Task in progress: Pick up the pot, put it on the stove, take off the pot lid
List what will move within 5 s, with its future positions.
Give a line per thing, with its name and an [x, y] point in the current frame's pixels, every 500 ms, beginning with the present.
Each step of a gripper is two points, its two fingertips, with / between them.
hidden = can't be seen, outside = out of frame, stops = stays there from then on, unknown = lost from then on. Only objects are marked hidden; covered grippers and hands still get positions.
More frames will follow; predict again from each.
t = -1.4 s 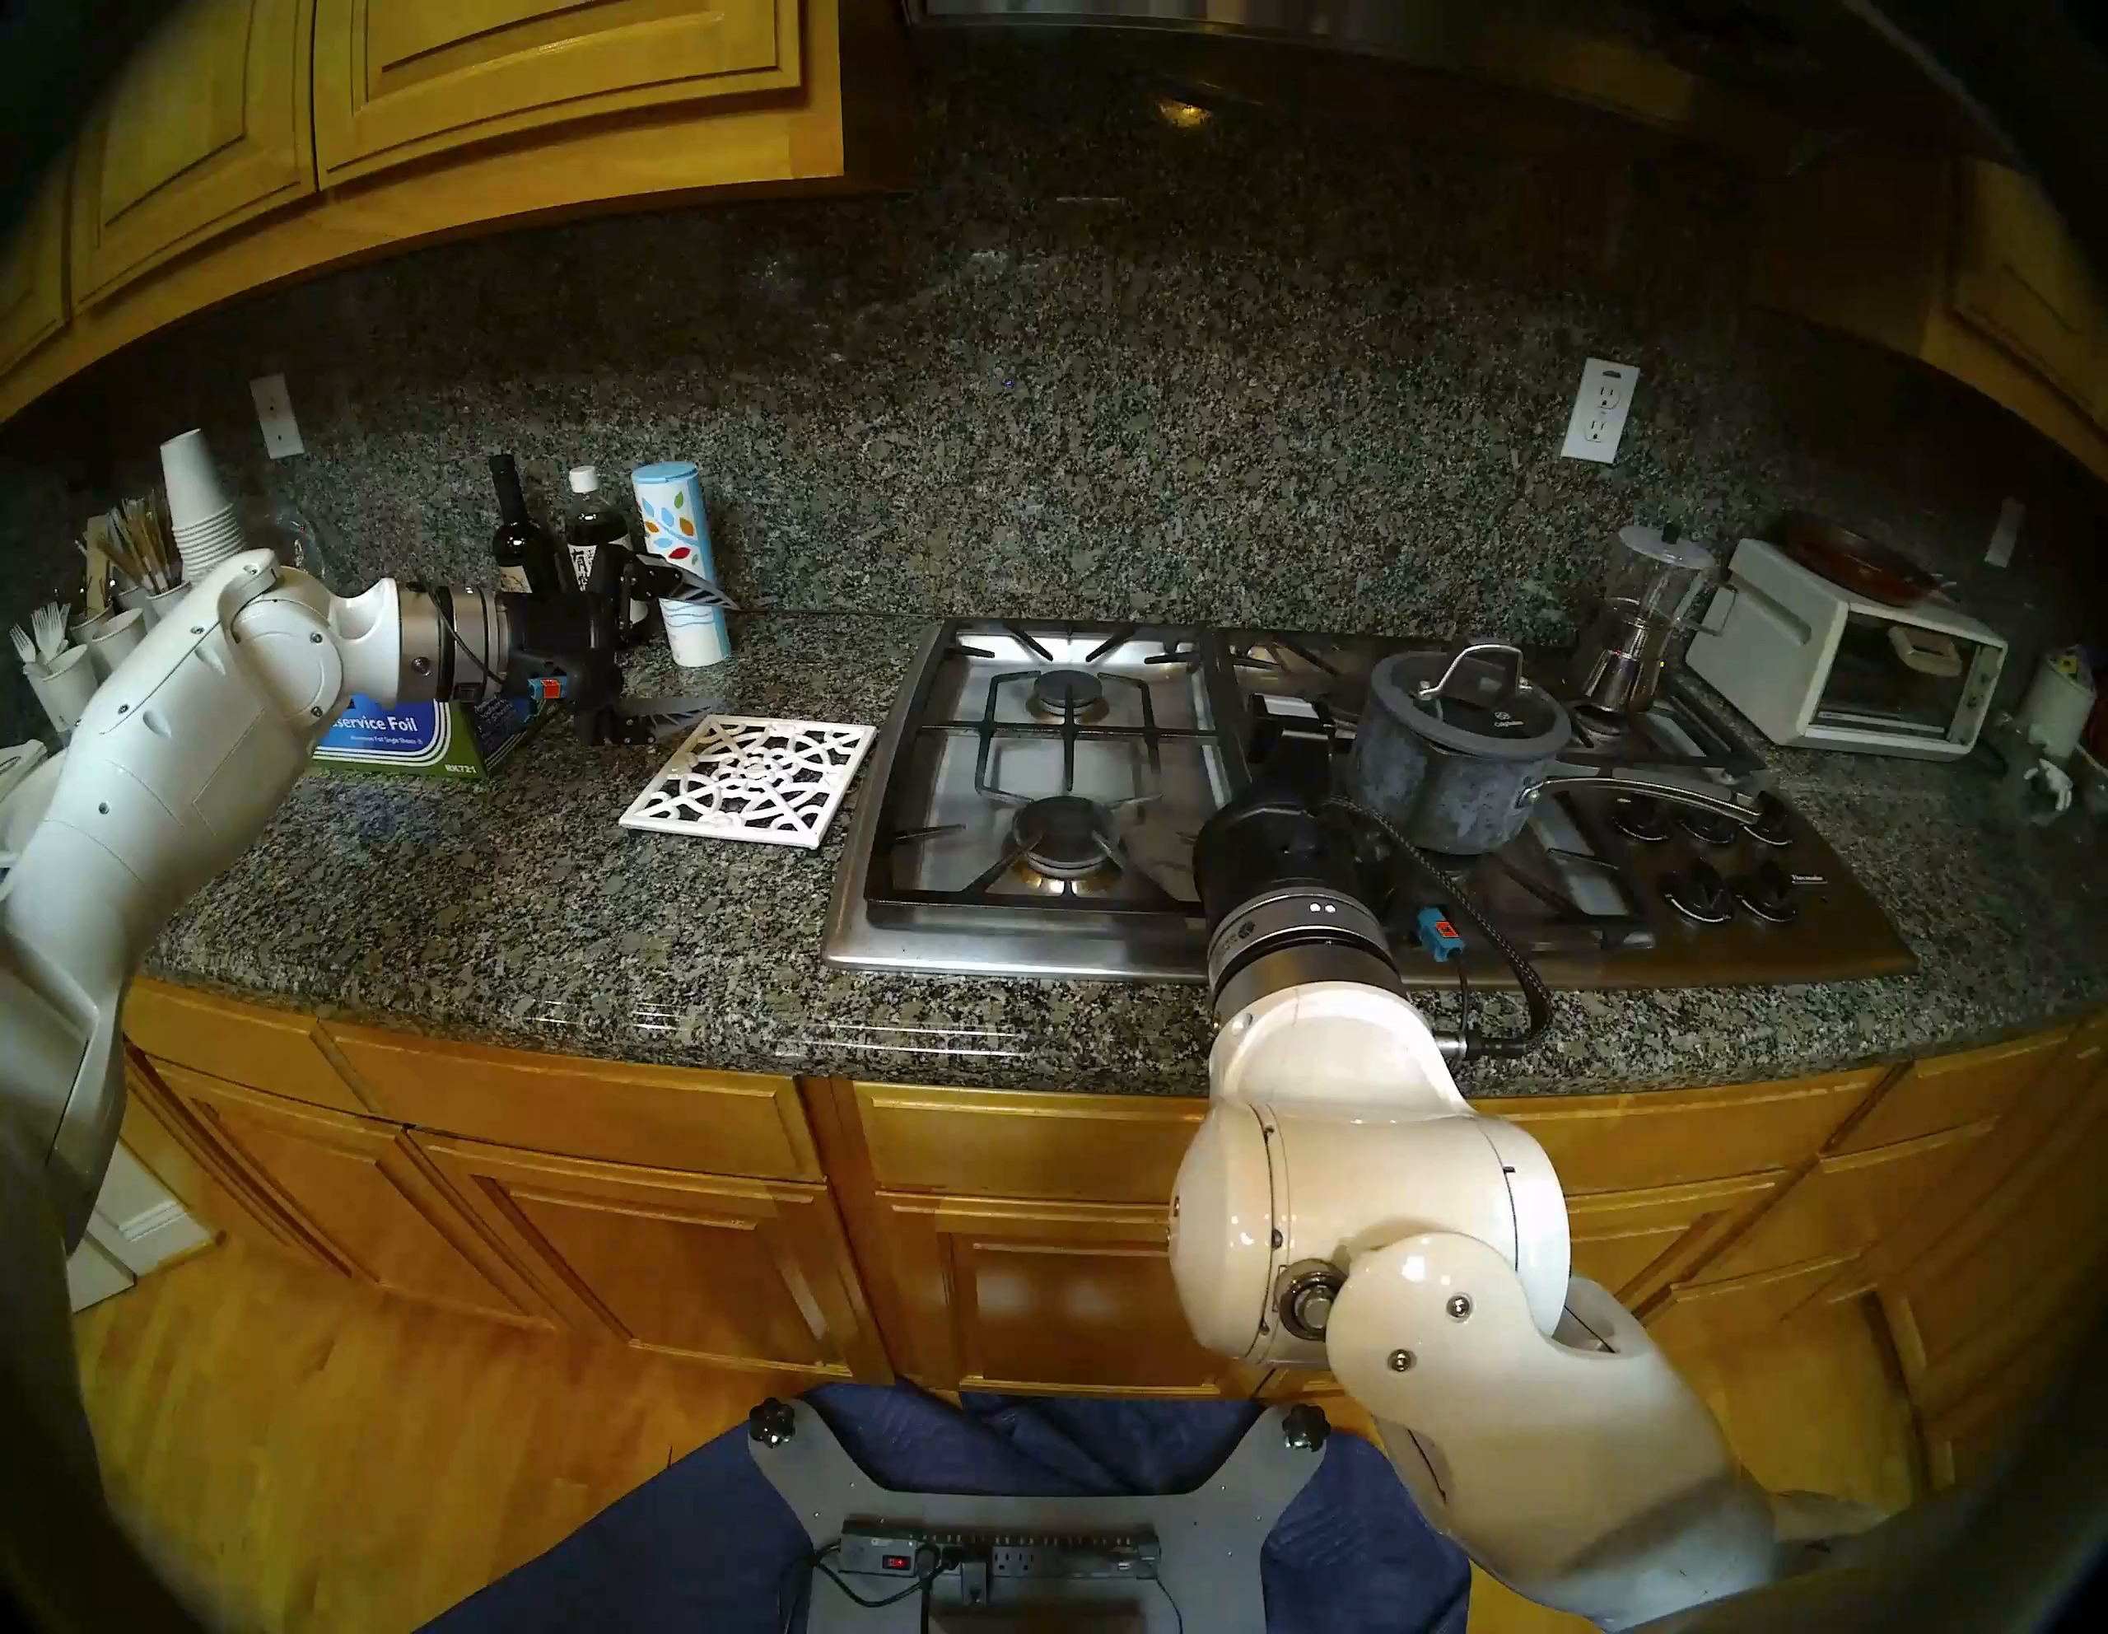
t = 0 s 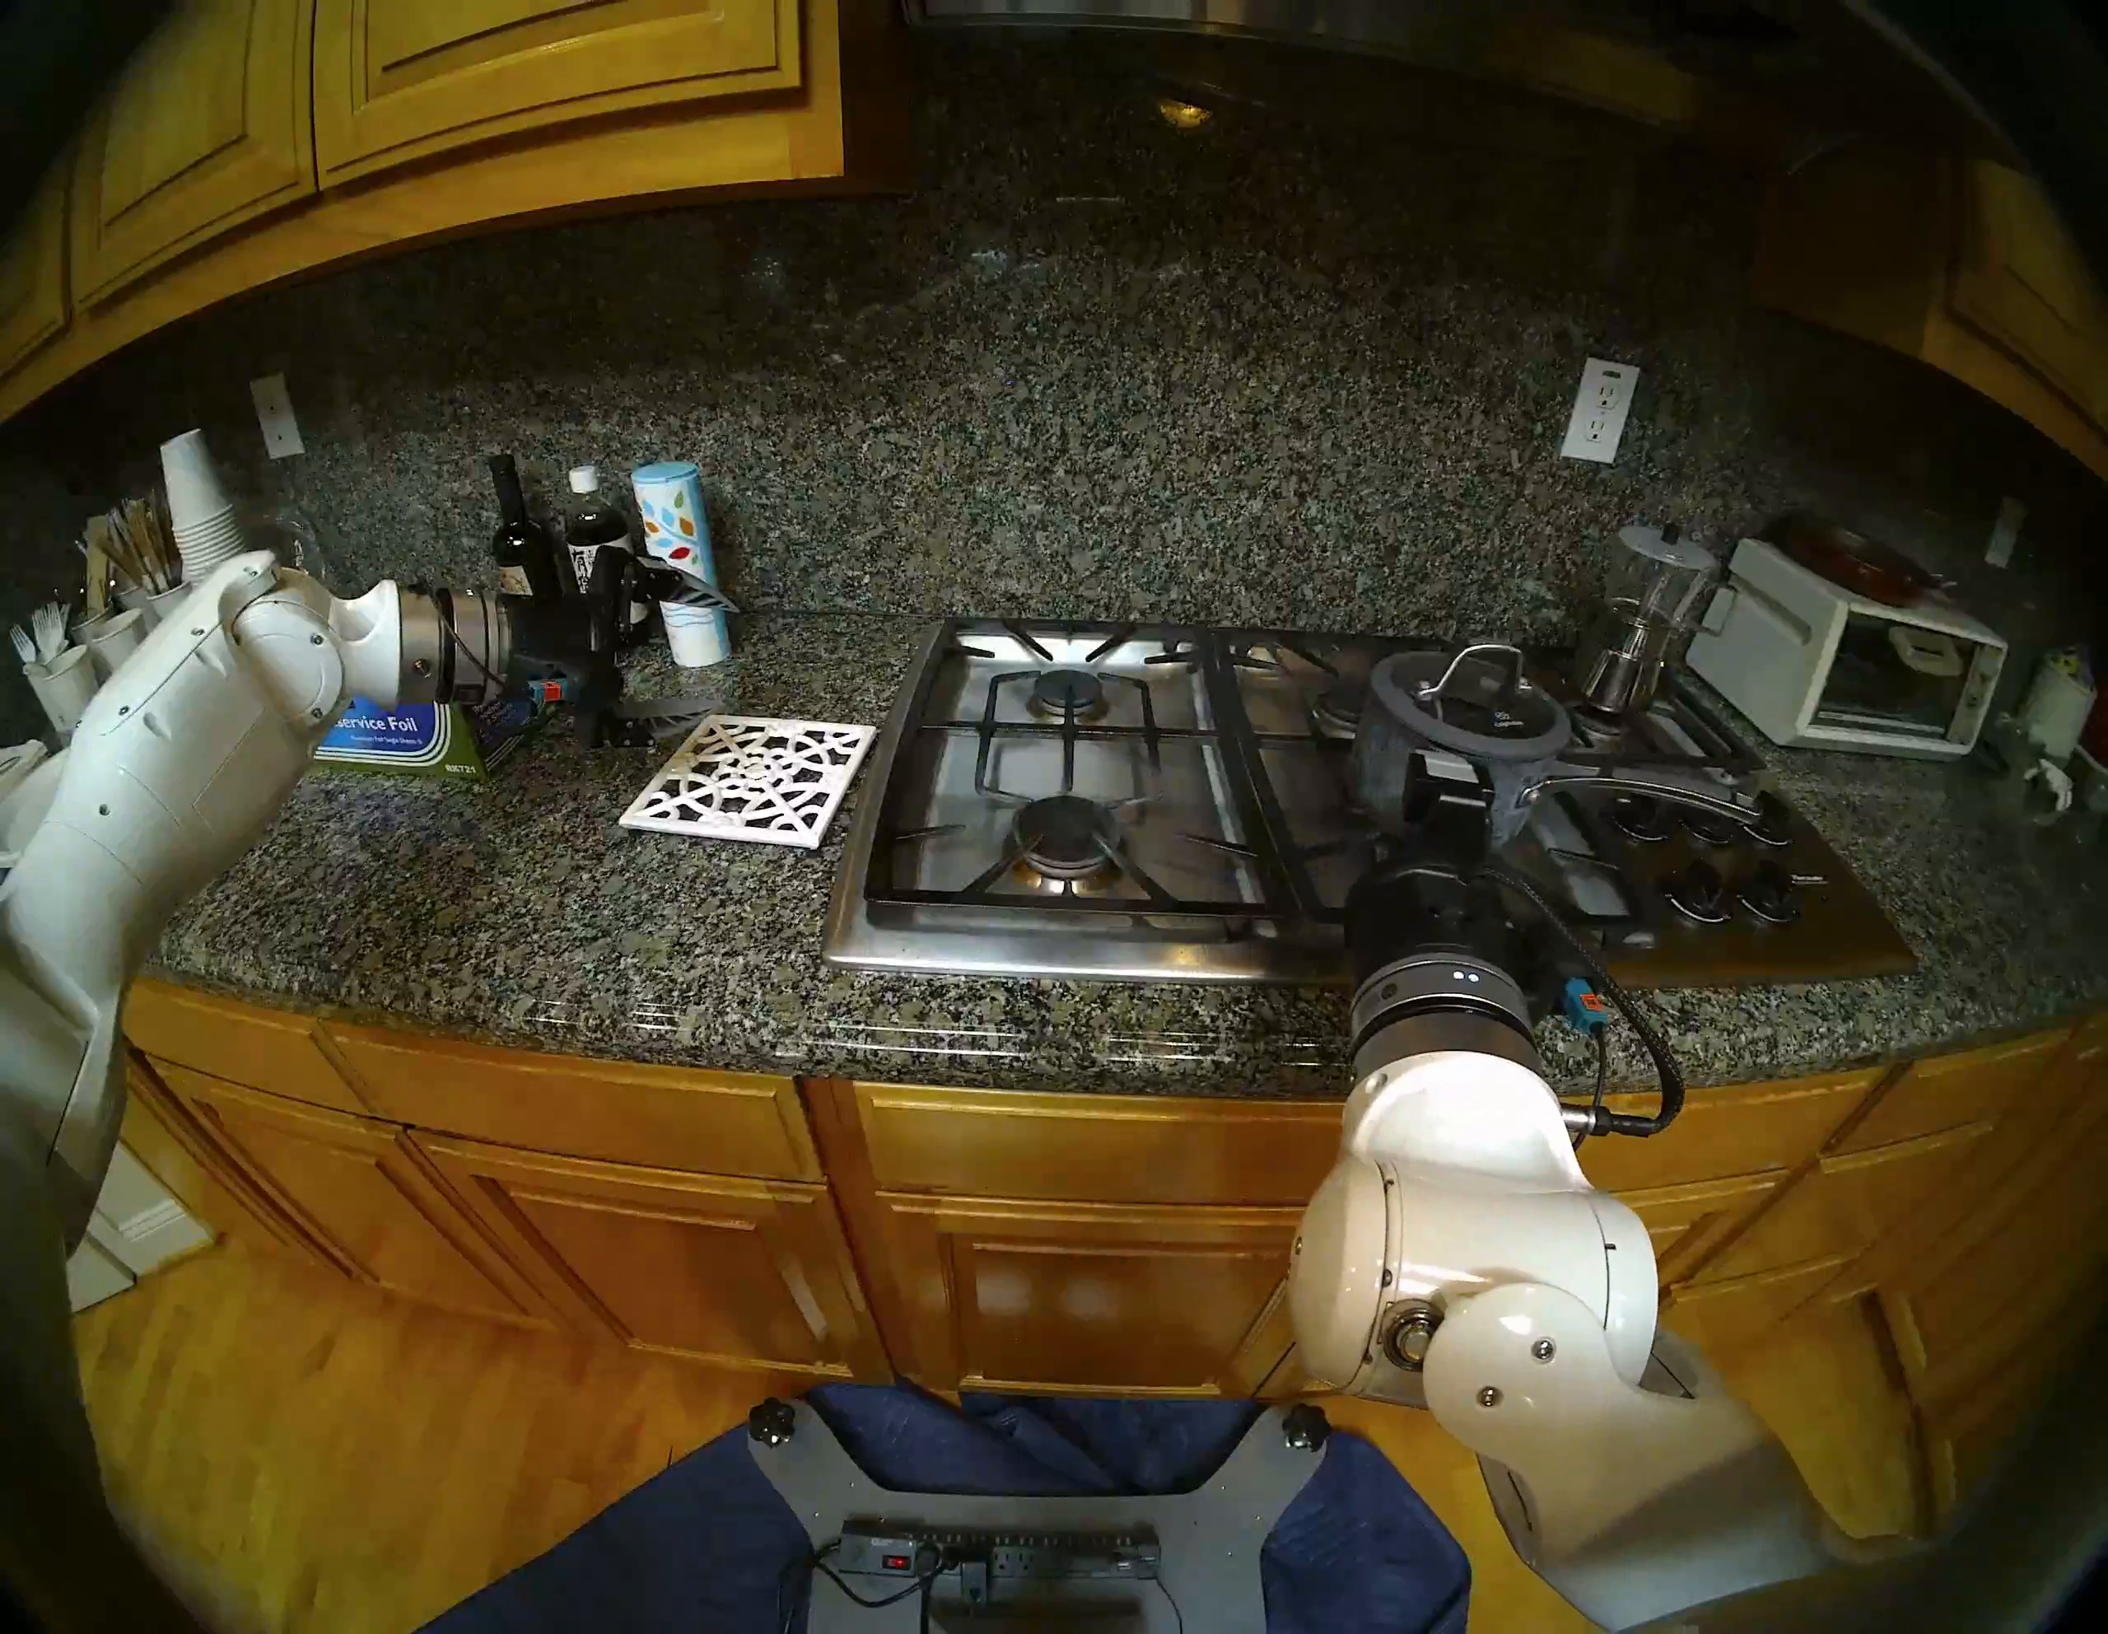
robot's right gripper: [1403, 905]/[1441, 793] [1482, 934]/[1520, 824] [1544, 935]/[1582, 825] [1554, 918]/[1591, 807] [1553, 908]/[1590, 797] [1565, 897]/[1601, 786] [1605, 891]/[1641, 783] [1607, 887]/[1639, 786] [1593, 873]/[1627, 774] [1576, 808]/[1613, 705] [1565, 755]/[1604, 647]

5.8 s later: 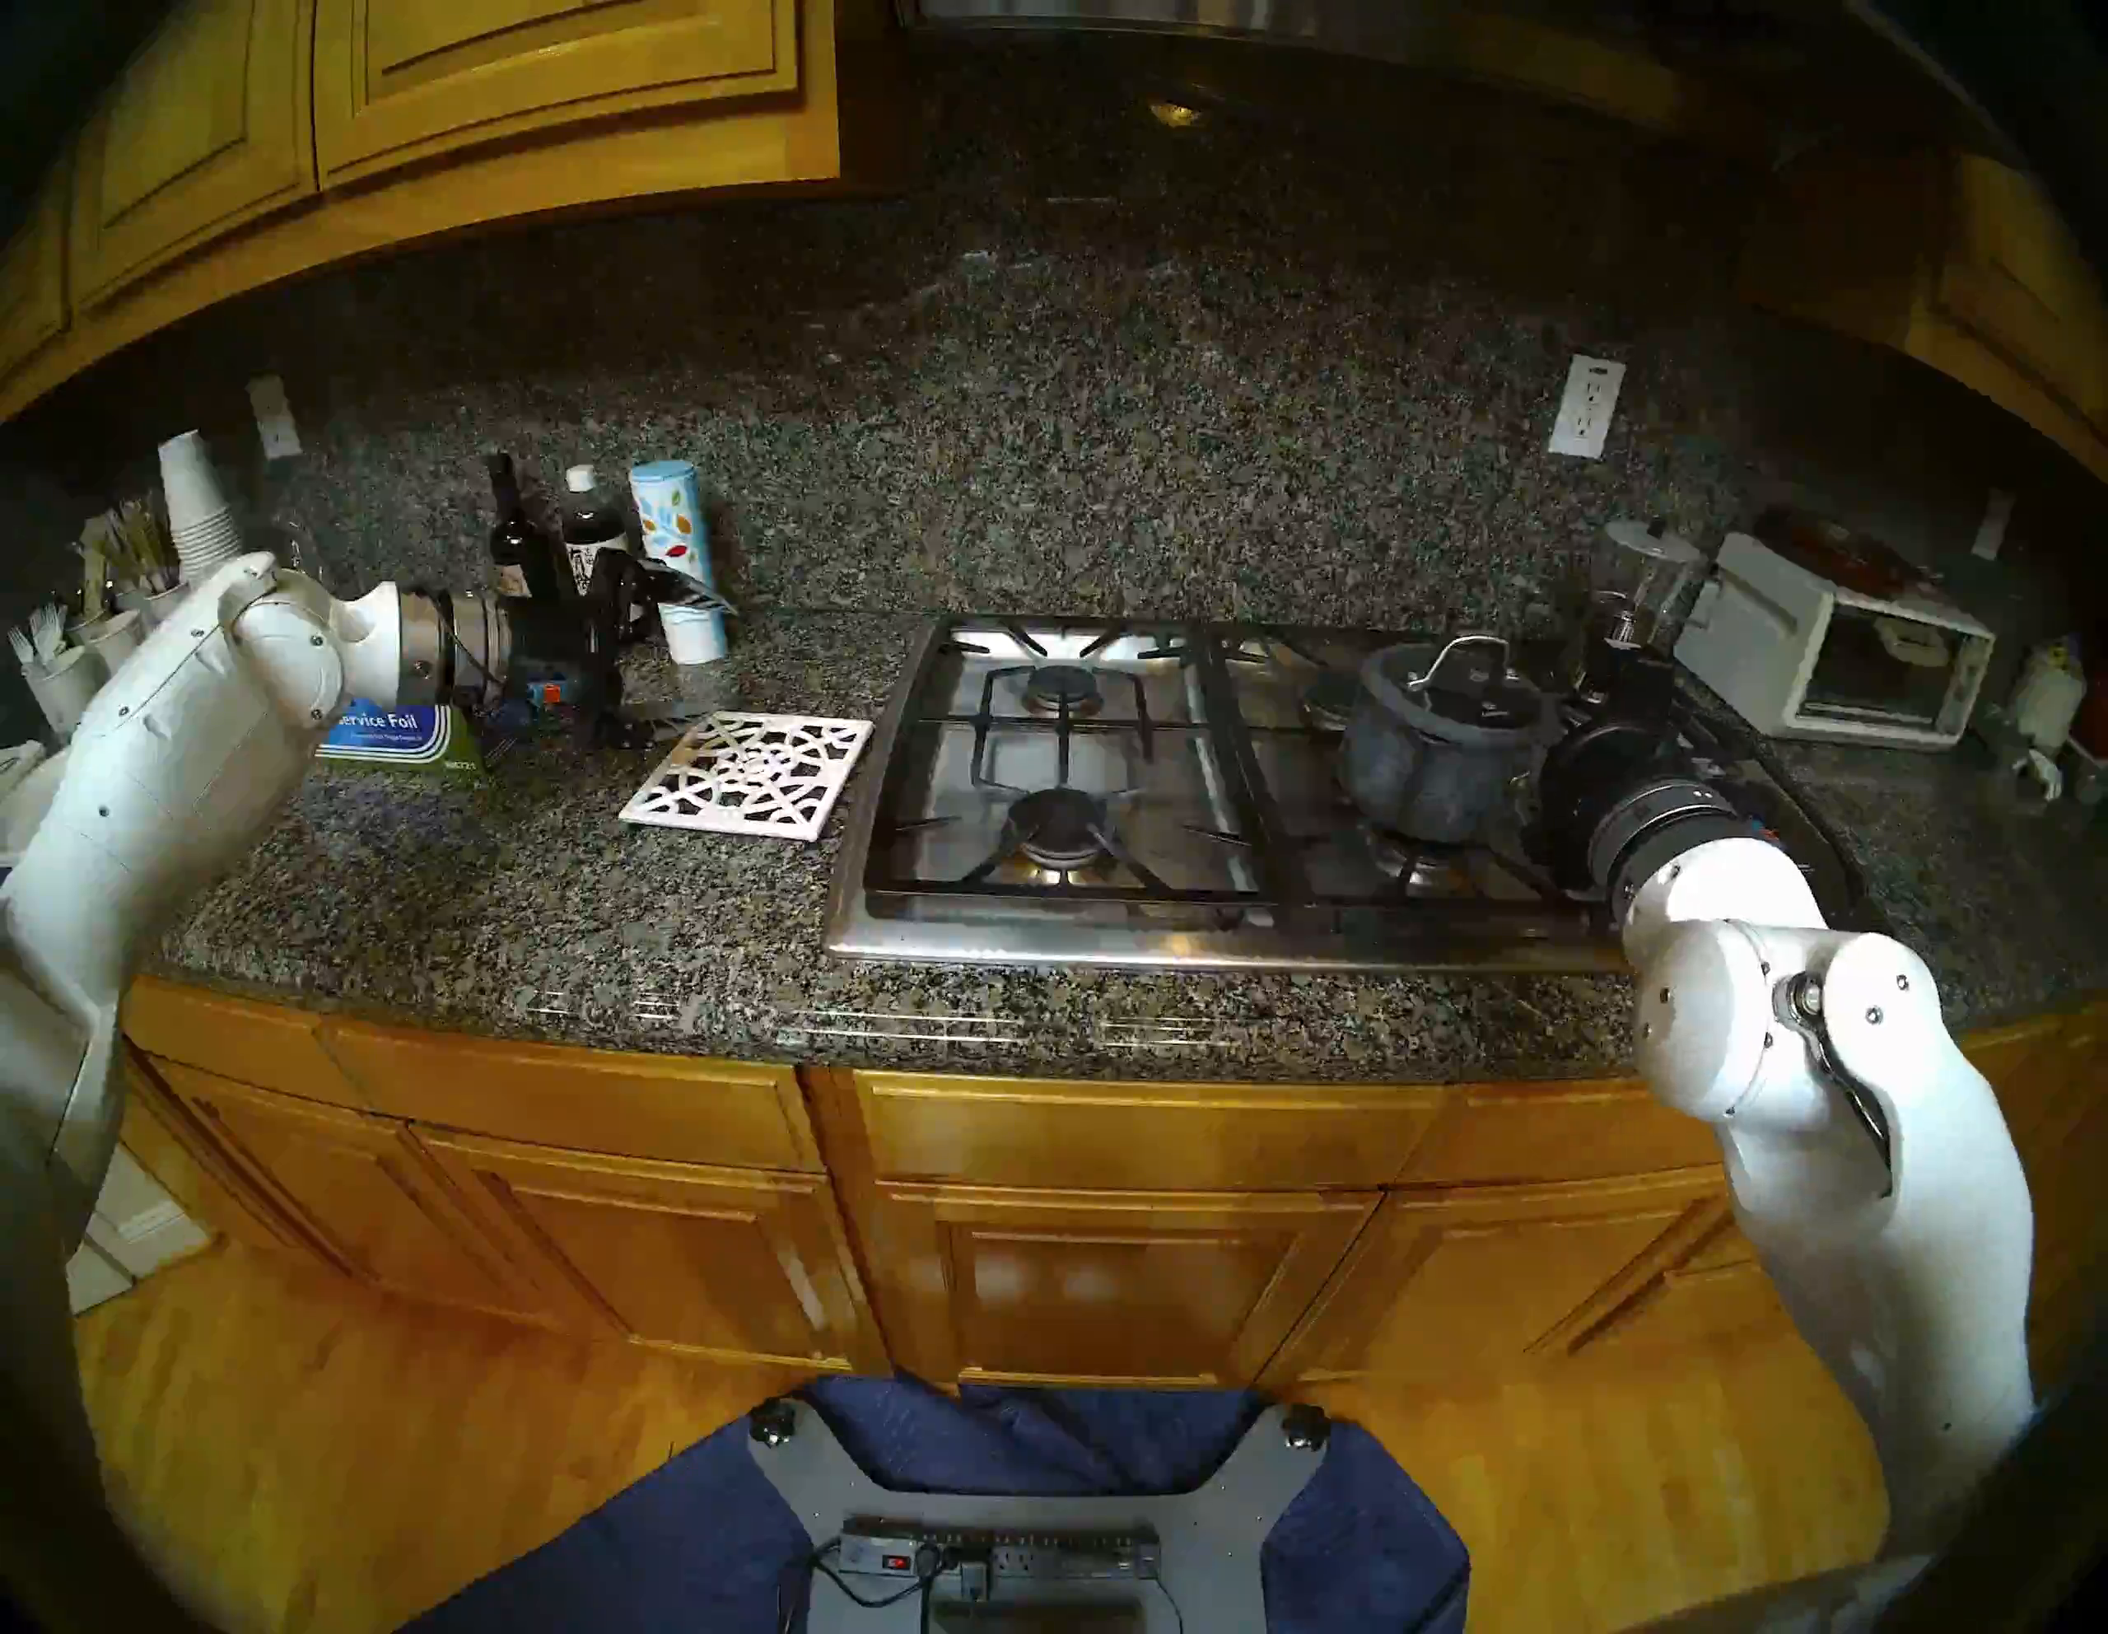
gray saucepan with glass lid: [1459, 744] [1459, 744] [1459, 744] [1459, 744] [1459, 744] [1454, 742] [1445, 738] [1438, 738] [1423, 722] [1403, 704] [1347, 697]
robot's right gripper: [1556, 792]/[1599, 679] [1571, 827]/[1611, 718] [1578, 841]/[1614, 738] [1574, 821]/[1608, 722] [1564, 802]/[1595, 708] [1554, 766]/[1563, 737] [1556, 757]/[1560, 746] [1554, 752]/[1558, 741] [1540, 731]/[1544, 720] [1525, 698]/[1530, 687] [1470, 690]/[1475, 679]

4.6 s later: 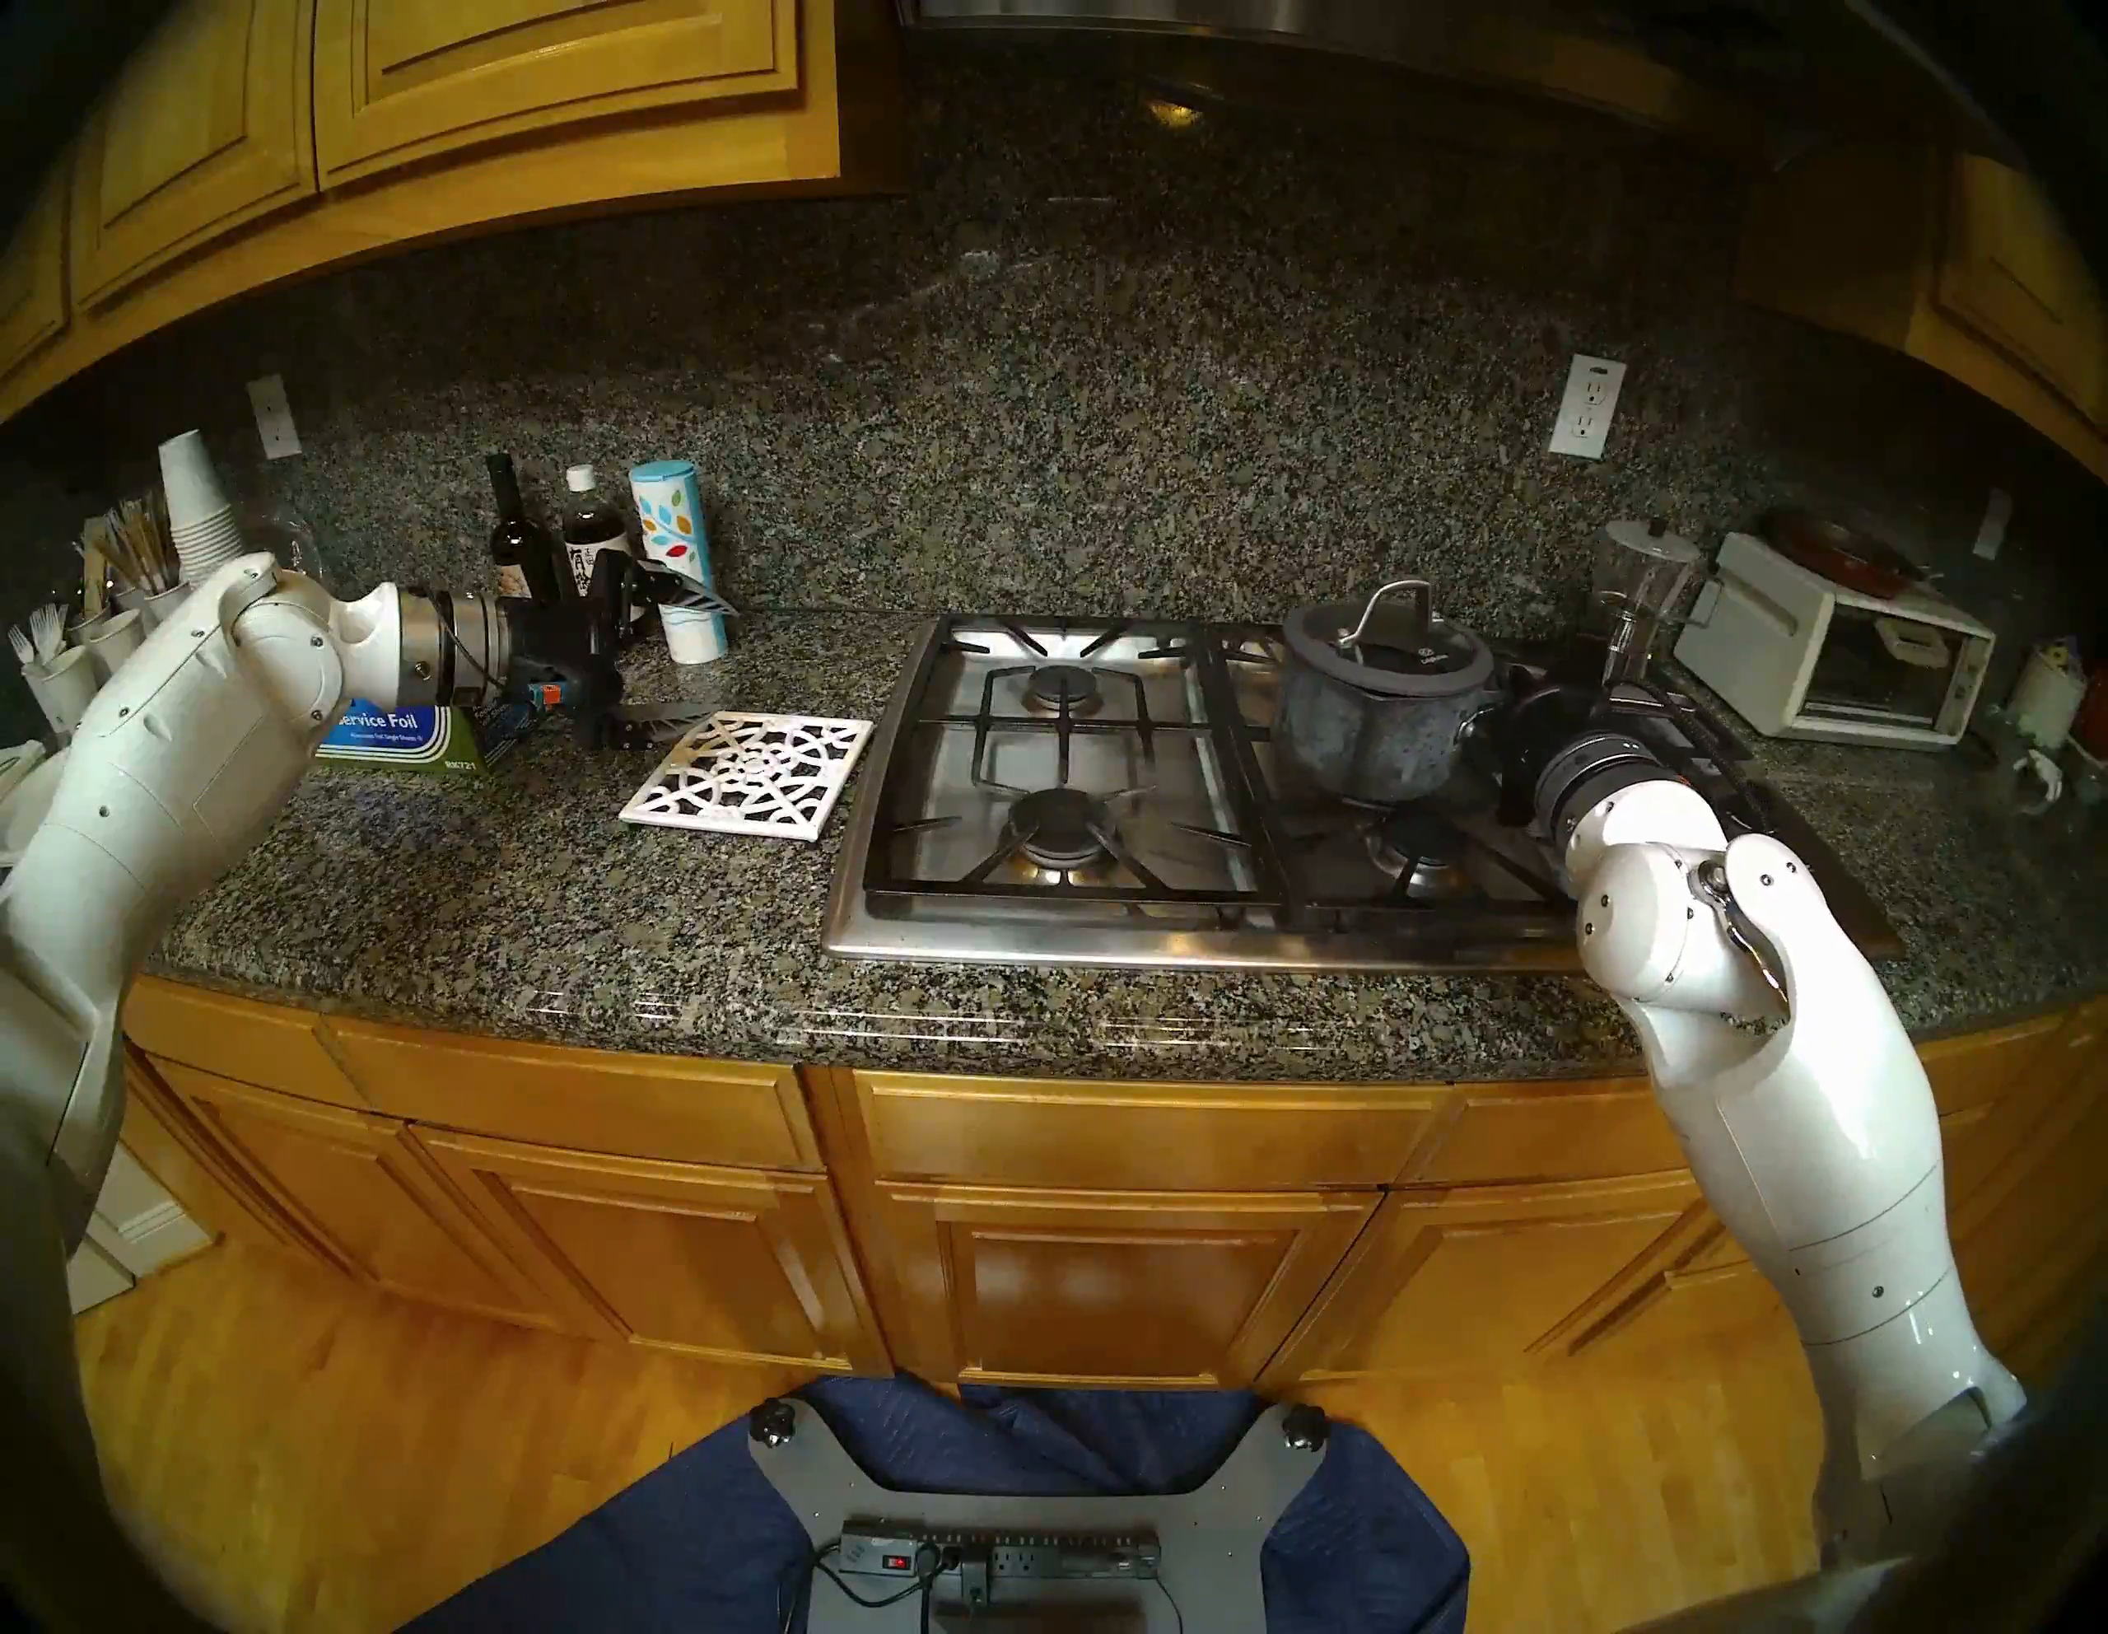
gray saucepan with glass lid: [1393, 702] [1336, 696] [1285, 692] [1230, 692] [1174, 687] [1125, 685] [1103, 698] [1090, 716] [1086, 733] stops
robot's right gripper: [1515, 695]/[1520, 684] [1457, 688]/[1462, 677] [1405, 681]/[1409, 669] [1349, 681]/[1354, 670] [1290, 669]/[1293, 658] [1247, 669]/[1251, 658] [1225, 686]/[1229, 675] [1211, 702]/[1215, 690] [1209, 725]/[1213, 714] stops

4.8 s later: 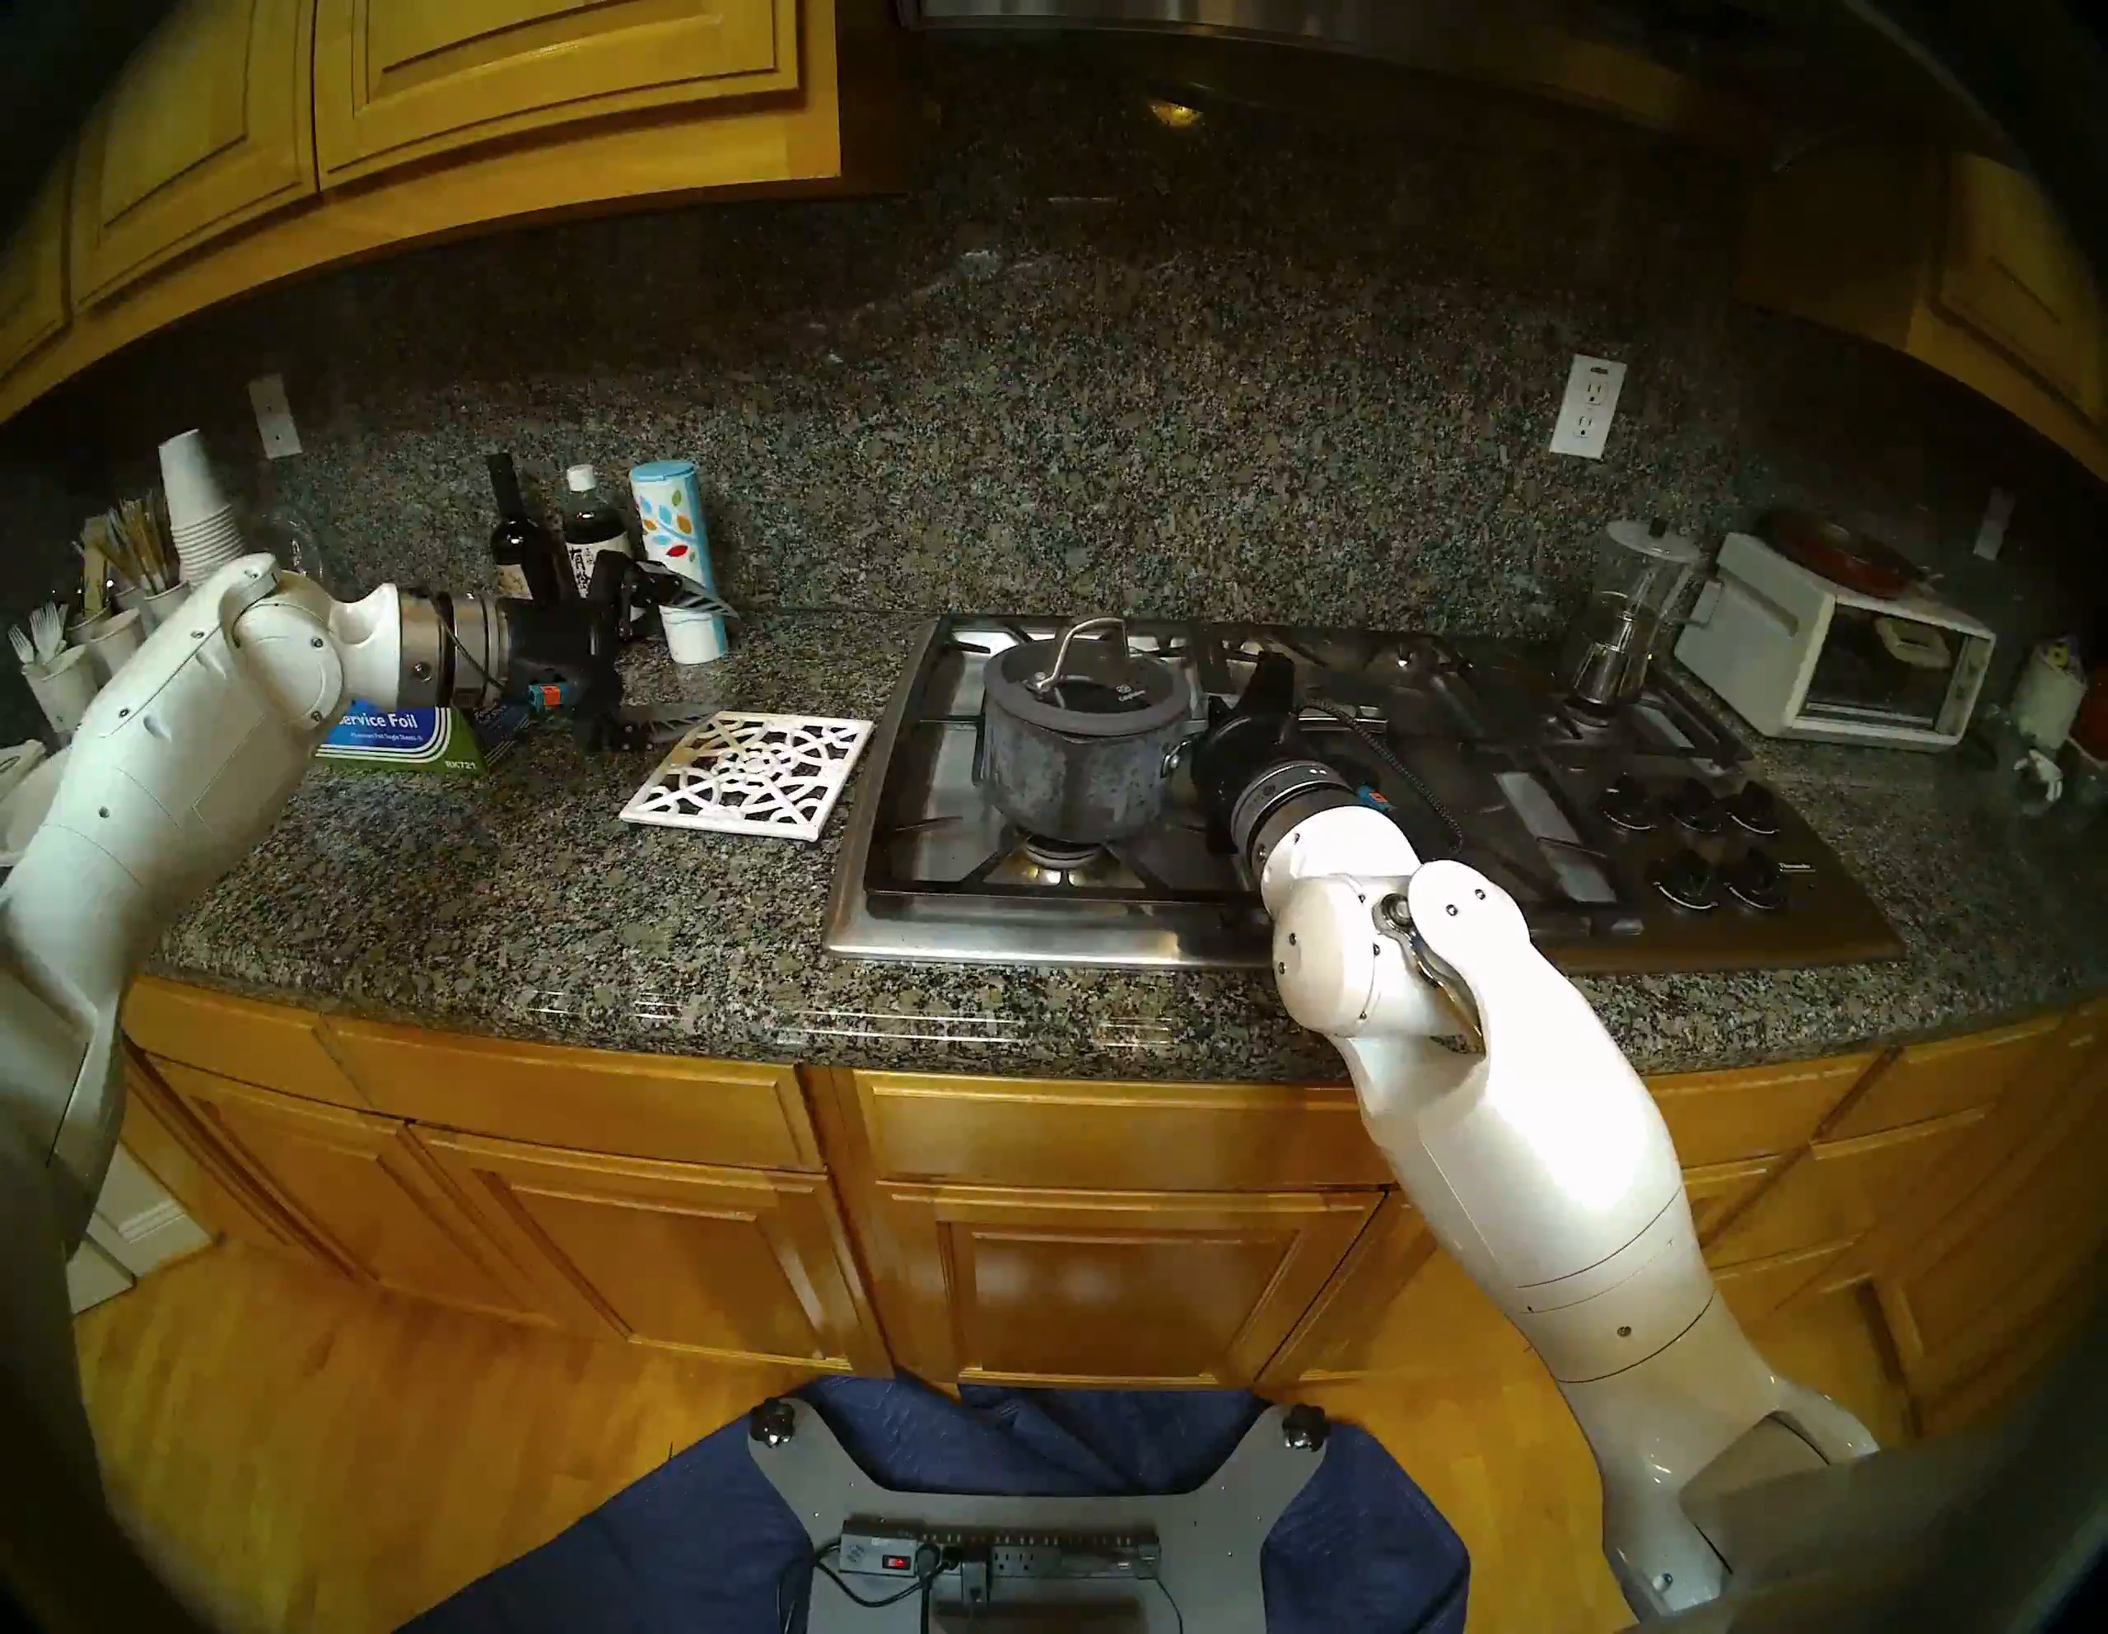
robot's left gripper: [689, 607]/[673, 702] [689, 607]/[672, 702] [689, 607]/[672, 702] [689, 607]/[672, 702] [689, 607]/[672, 702] [689, 607]/[673, 702] [689, 607]/[672, 702] [689, 607]/[672, 702] [689, 607]/[673, 702] [693, 563]/[684, 661] [723, 536]/[716, 635]
robot's right gripper: [1216, 725]/[1219, 714] [1218, 701]/[1232, 661] [1215, 750]/[1252, 649] [1225, 789]/[1264, 687] [1216, 811]/[1259, 706] [1224, 813]/[1274, 702] [1245, 835]/[1294, 720] stops

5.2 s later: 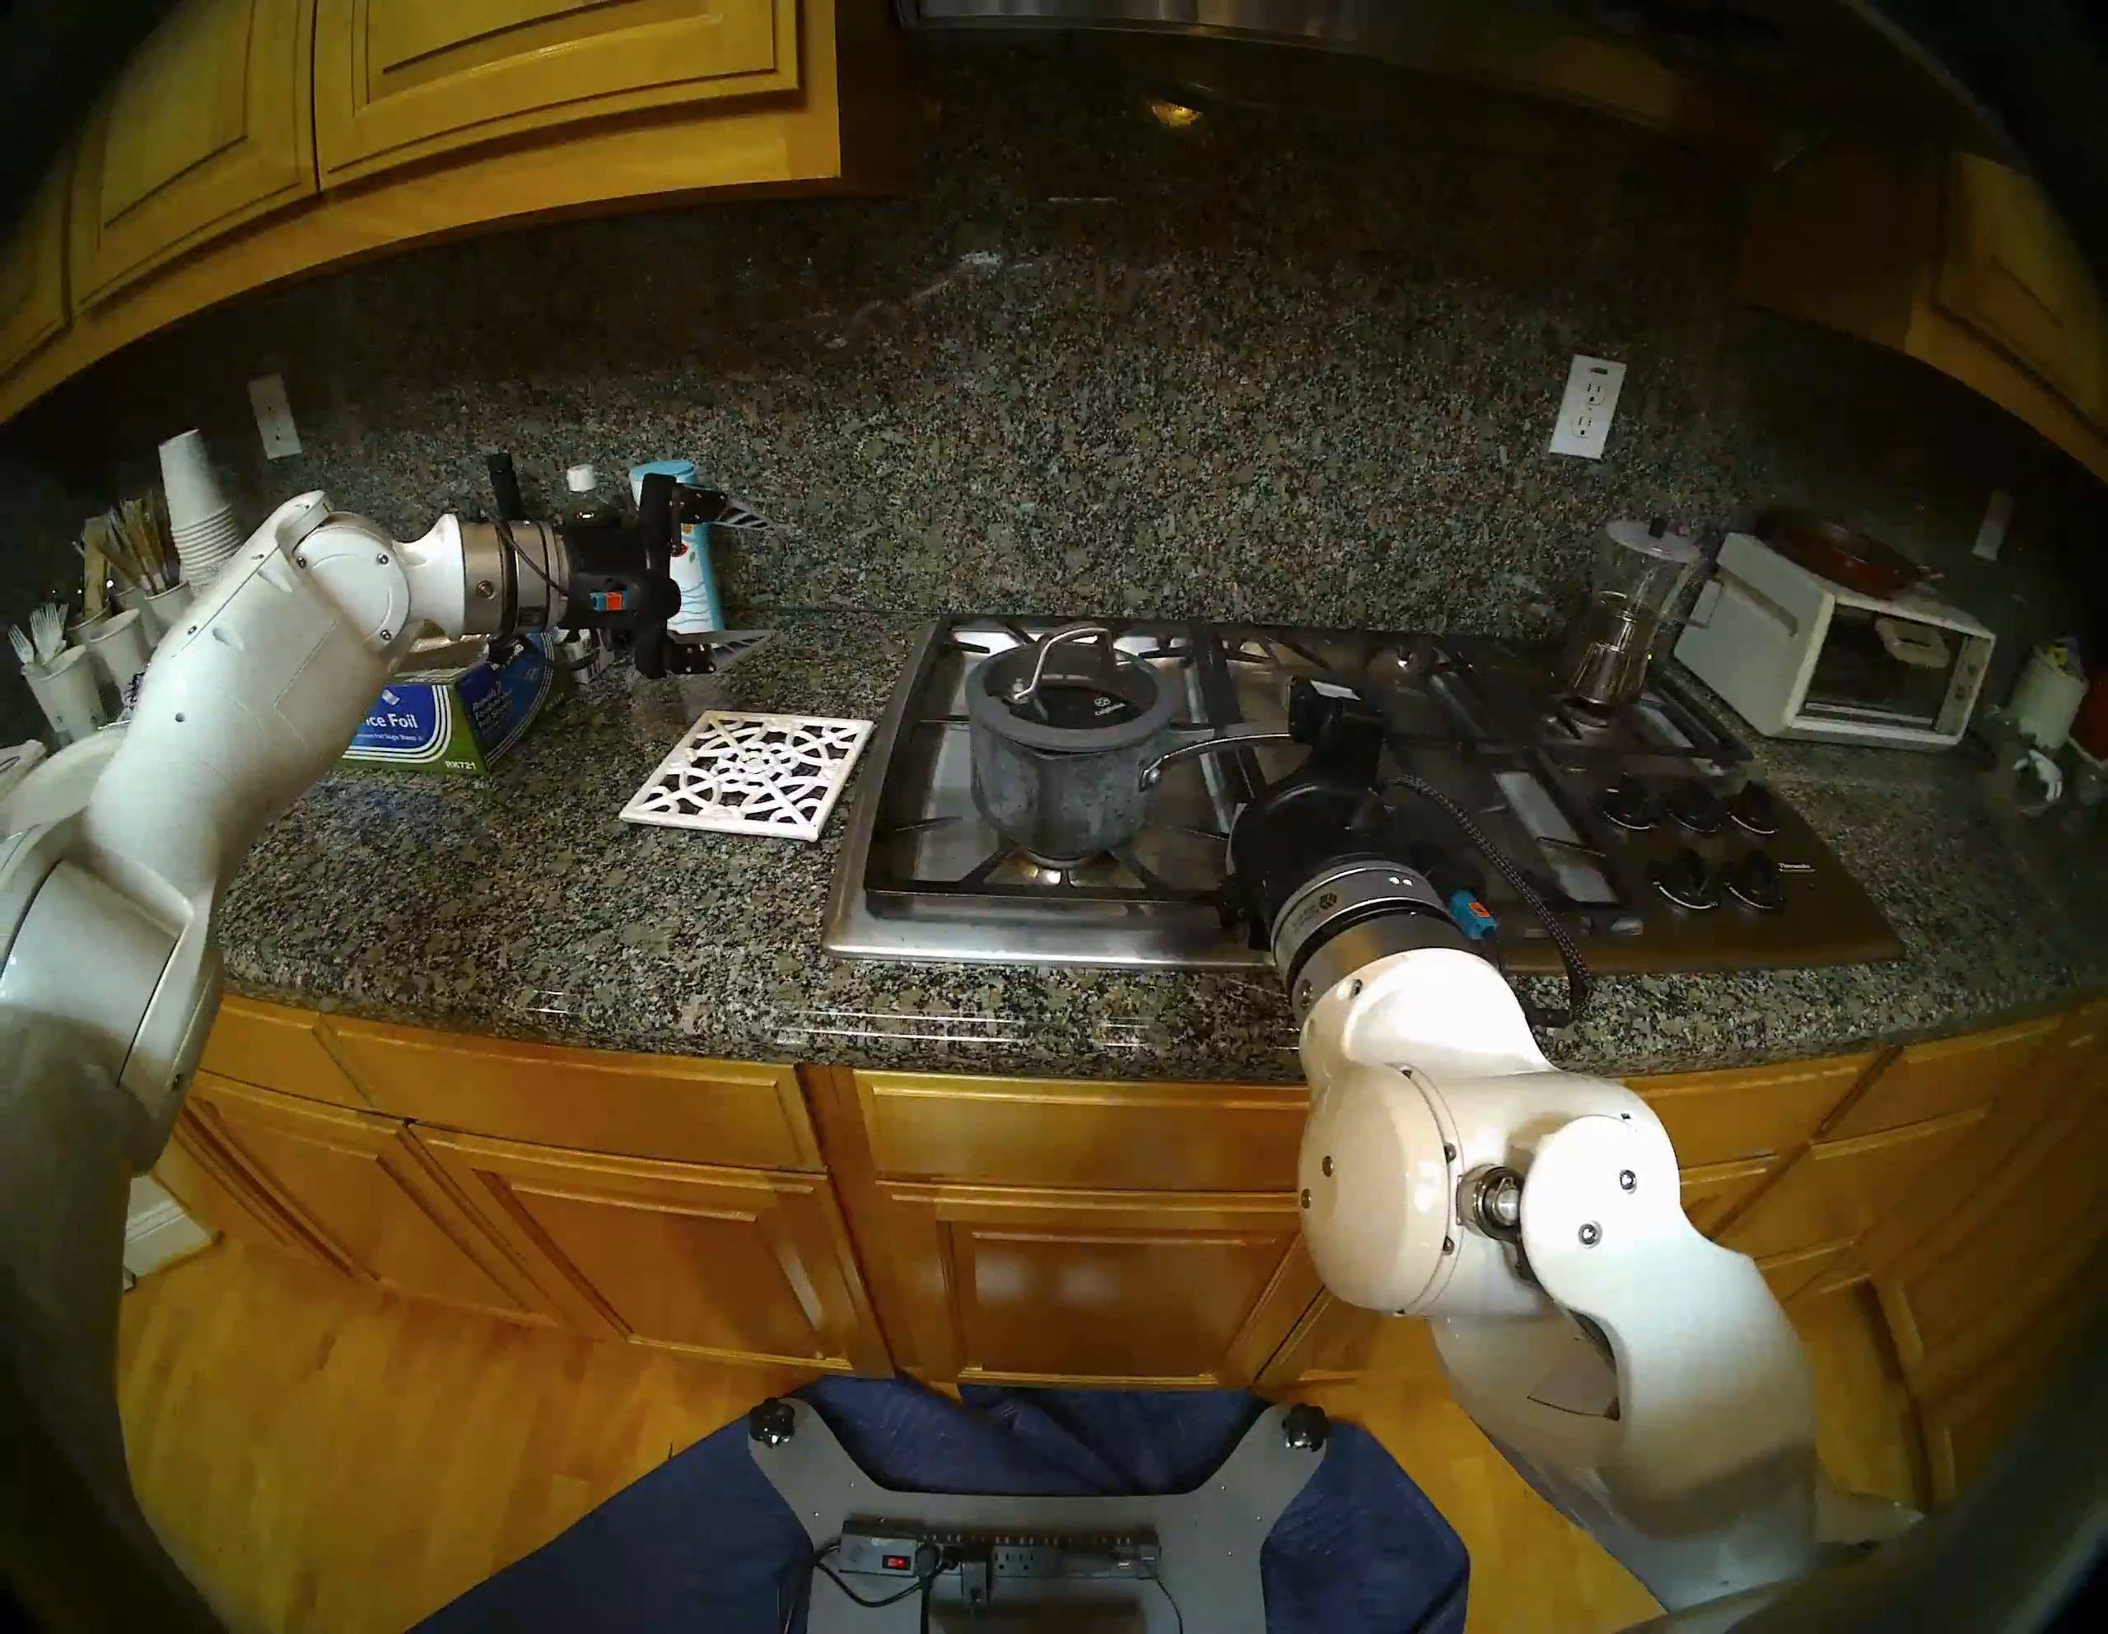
robot's left gripper: [738, 523]/[731, 623] [765, 494]/[755, 598] [780, 475]/[771, 586] [787, 456]/[782, 578] [788, 475]/[782, 602] [815, 503]/[805, 624] [852, 515]/[841, 630] [867, 501]/[856, 615] [903, 484]/[895, 601] [926, 505]/[915, 617] [952, 489]/[943, 601]

